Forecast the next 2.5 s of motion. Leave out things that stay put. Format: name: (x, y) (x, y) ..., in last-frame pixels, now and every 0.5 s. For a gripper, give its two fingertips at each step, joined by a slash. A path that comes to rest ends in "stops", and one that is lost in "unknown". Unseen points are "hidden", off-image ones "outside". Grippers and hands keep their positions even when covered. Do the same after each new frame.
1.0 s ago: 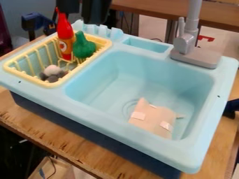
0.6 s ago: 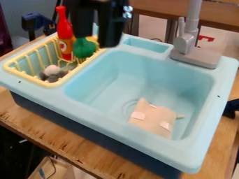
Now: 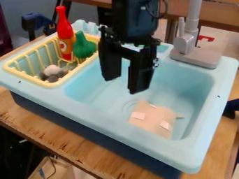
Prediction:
beige cloth with white tape: (153, 118) (153, 118) (153, 118) (151, 117) (141, 113) (132, 110)
black robot gripper: (112, 78)/(138, 91) (130, 104)/(155, 118) (133, 113)/(158, 127) (131, 116)/(155, 132) (109, 97)/(132, 114) (94, 91)/(115, 107)

